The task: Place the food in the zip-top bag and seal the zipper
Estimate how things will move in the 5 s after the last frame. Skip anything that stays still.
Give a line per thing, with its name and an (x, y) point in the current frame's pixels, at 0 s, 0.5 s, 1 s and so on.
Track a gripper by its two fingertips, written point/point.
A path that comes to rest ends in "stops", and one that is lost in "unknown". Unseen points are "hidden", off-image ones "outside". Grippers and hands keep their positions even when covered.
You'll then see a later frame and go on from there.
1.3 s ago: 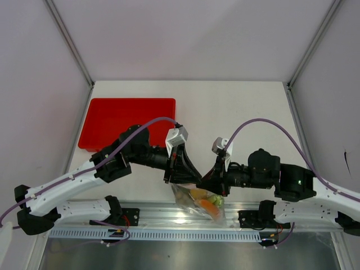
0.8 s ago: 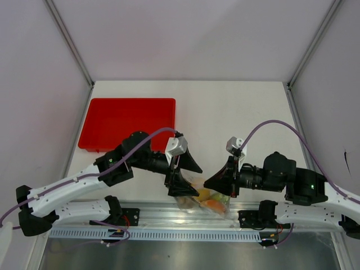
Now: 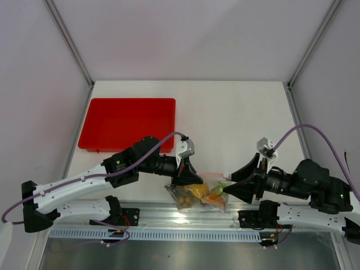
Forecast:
clear zip-top bag of food: (198, 192) (193, 191) (188, 190) (187, 188) (188, 187) (191, 187) (195, 187) (199, 186) (197, 184) (195, 186) (193, 188)
robot's left gripper: (203, 181)/(203, 181) (201, 181)/(201, 181) (208, 169)/(209, 184) (223, 173)/(223, 181) (223, 176)/(223, 176) (222, 170)/(222, 170) (212, 169)/(212, 169) (186, 172)/(186, 172) (168, 176)/(168, 176) (161, 180)/(161, 180) (163, 182)/(163, 182)
robot's right gripper: (221, 188)/(224, 178) (215, 183)/(215, 183) (212, 181)/(212, 181) (211, 181)/(211, 181) (212, 179)/(212, 179) (214, 171)/(214, 171) (219, 166)/(219, 166) (224, 163)/(224, 163) (227, 163)/(227, 163) (224, 165)/(224, 165) (199, 173)/(208, 156)

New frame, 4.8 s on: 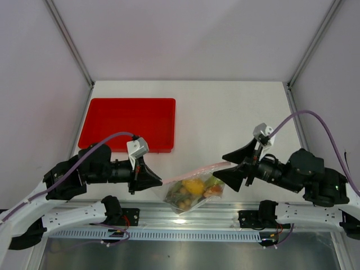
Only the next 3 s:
clear zip-top bag of food: (193, 187) (193, 191) (194, 189) (197, 177) (200, 166) (231, 153) (246, 153)
robot's left gripper: (163, 181)/(163, 181) (163, 183)/(163, 183) (161, 181)/(161, 181) (150, 169)/(155, 182) (144, 150)/(157, 166) (150, 153)/(163, 168) (160, 163)/(172, 176)
robot's right gripper: (212, 171)/(220, 157) (183, 183)/(189, 164) (183, 174)/(183, 174) (194, 165)/(194, 165) (211, 146)/(211, 146) (262, 134)/(262, 134) (266, 126)/(280, 137)

